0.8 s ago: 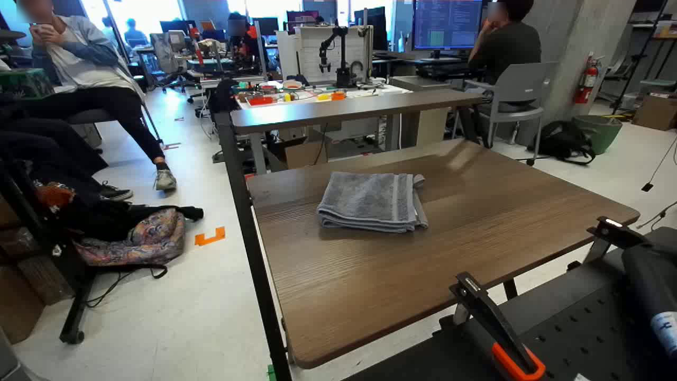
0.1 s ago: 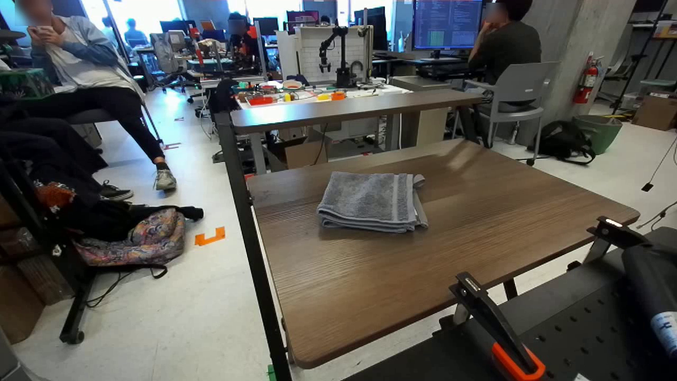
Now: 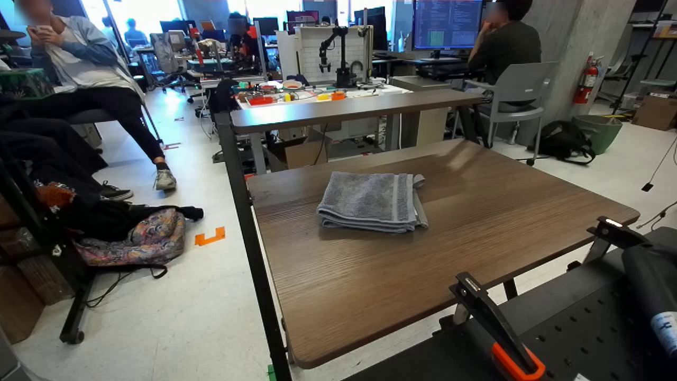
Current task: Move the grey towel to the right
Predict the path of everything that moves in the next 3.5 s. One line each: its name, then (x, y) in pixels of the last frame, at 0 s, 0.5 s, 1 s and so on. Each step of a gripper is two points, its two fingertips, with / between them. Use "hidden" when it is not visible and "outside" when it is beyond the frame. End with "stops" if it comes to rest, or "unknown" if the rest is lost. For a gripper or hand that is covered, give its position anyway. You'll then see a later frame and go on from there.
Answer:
grey folded towel: (371, 201) (371, 201) (371, 201) (371, 201) (371, 201) (372, 200) (397, 192) (452, 178)
gripper: outside outside (524, 56)/(475, 73) (442, 143)/(393, 158) (405, 193)/(360, 209) (388, 198)/(347, 211) (409, 191)/(370, 203) (467, 180)/(430, 188)

